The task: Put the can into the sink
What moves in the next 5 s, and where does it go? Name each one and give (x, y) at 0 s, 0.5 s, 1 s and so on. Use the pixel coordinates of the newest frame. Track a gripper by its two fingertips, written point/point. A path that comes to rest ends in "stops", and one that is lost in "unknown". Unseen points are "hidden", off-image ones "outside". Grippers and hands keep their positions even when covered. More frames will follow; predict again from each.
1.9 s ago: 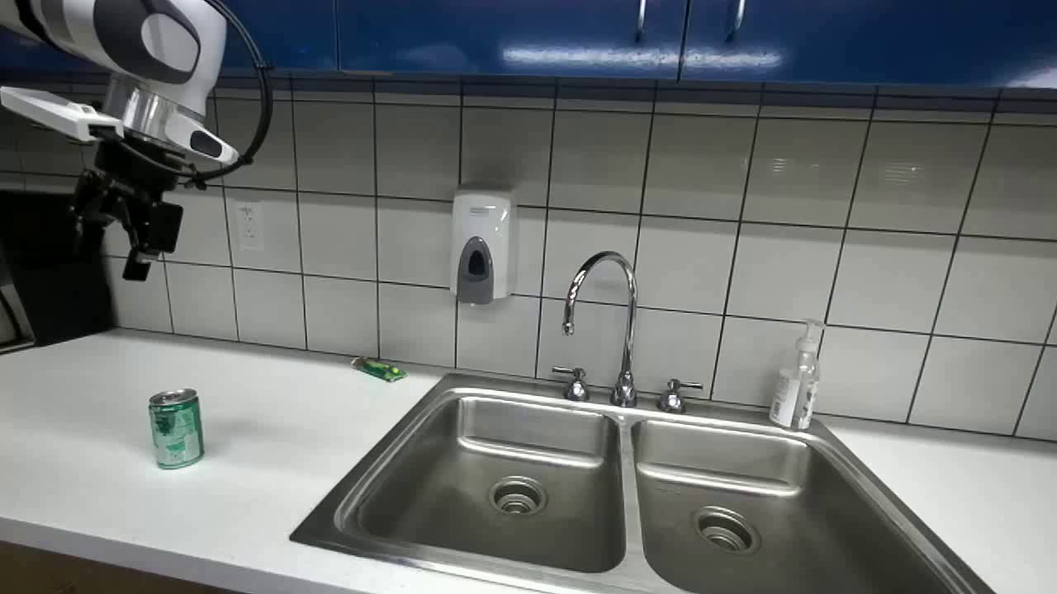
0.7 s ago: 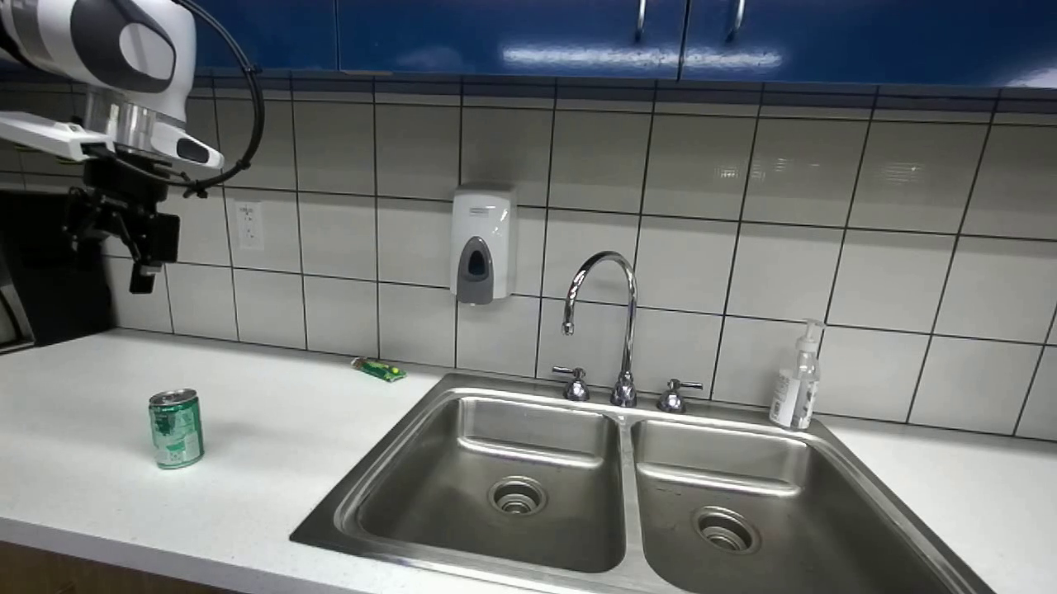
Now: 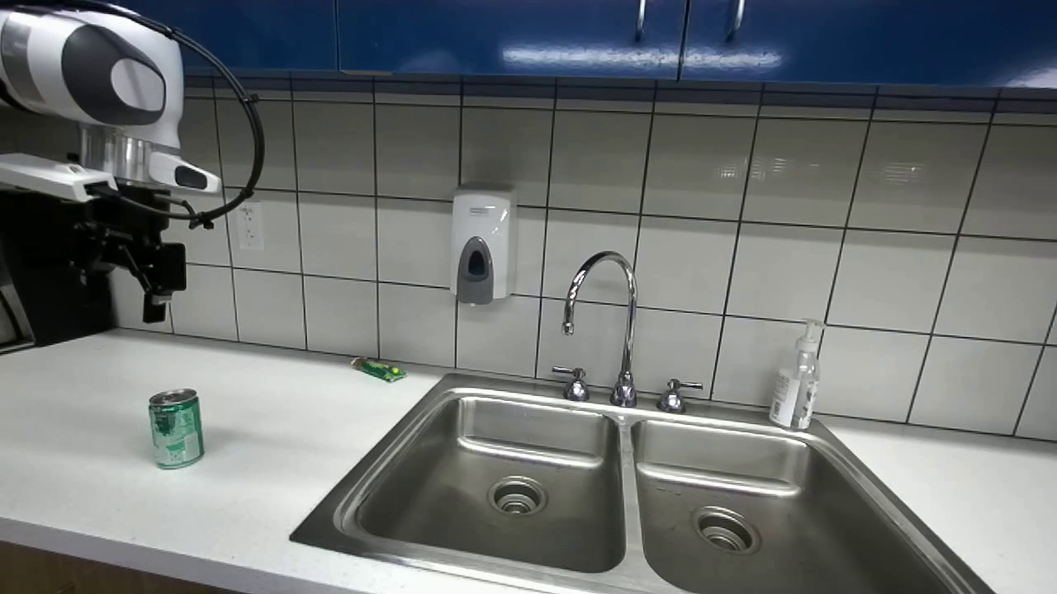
green soda can: (177, 429) (177, 429) (177, 429) (177, 429) (177, 429) (177, 429) (177, 429) (179, 428) (183, 414) (204, 390) (232, 375)
gripper: (156, 320)/(99, 306) (155, 349)/(96, 337) (167, 375)/(108, 365) (183, 390)/(125, 384) (194, 403)/(137, 399) (204, 411)/(149, 407) (202, 419)/(154, 416) (199, 422)/(163, 420) (204, 408)/(169, 405) (218, 382)/(184, 378) (248, 371)/(217, 367)

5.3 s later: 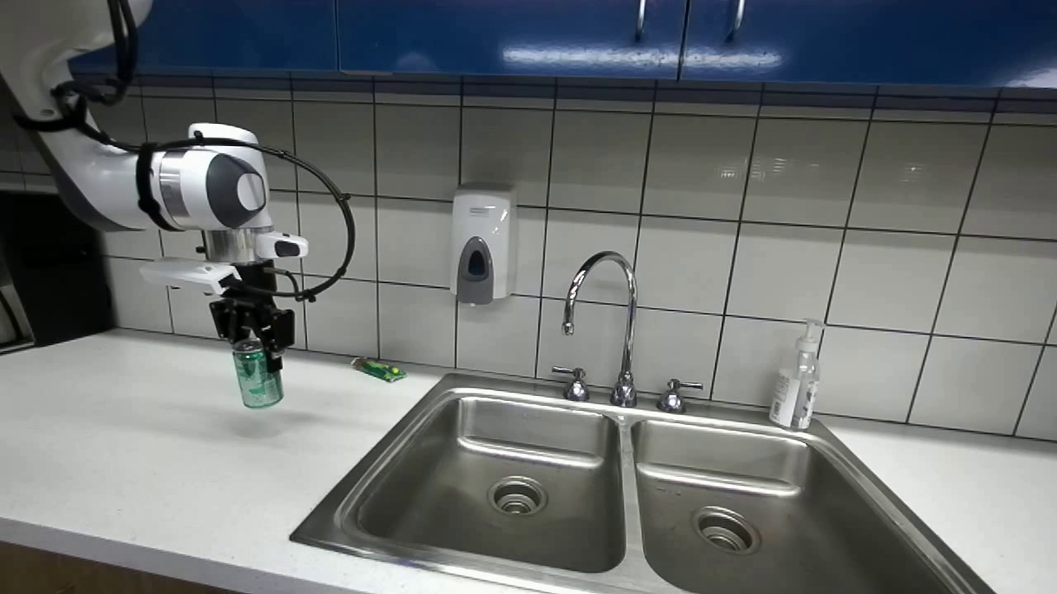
green soda can: (258, 373) (312, 372) (365, 369) (408, 368) (434, 383) (455, 408) (466, 437) (475, 465) (477, 490) (474, 505) (471, 518)
gripper: (274, 371)/(245, 365) (327, 370)/(299, 364) (382, 367)/(355, 359) (426, 366)/(399, 358) (452, 383)/(425, 373) (473, 410)/(445, 399) (485, 433)/(456, 423) (495, 468)/(465, 457) (495, 493)/(465, 481) (489, 521)/(457, 509) (489, 523)/(457, 511)

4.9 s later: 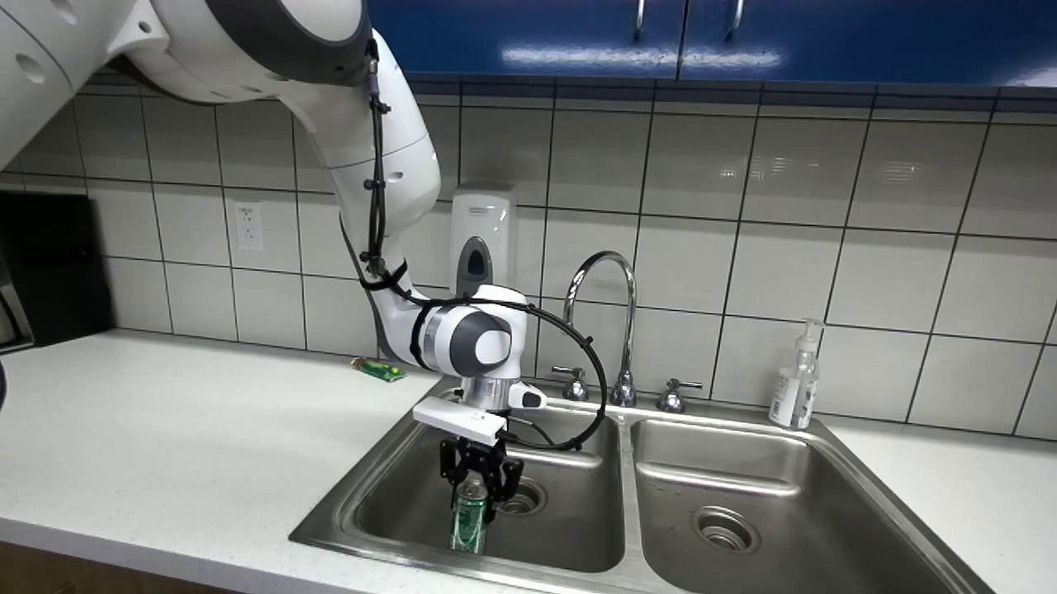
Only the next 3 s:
gripper: (489, 523)/(457, 511) (495, 521)/(452, 505) (499, 504)/(453, 488) (498, 458)/(452, 445) (467, 419)/(421, 407) (401, 397)/(349, 386) (322, 405)/(259, 395)

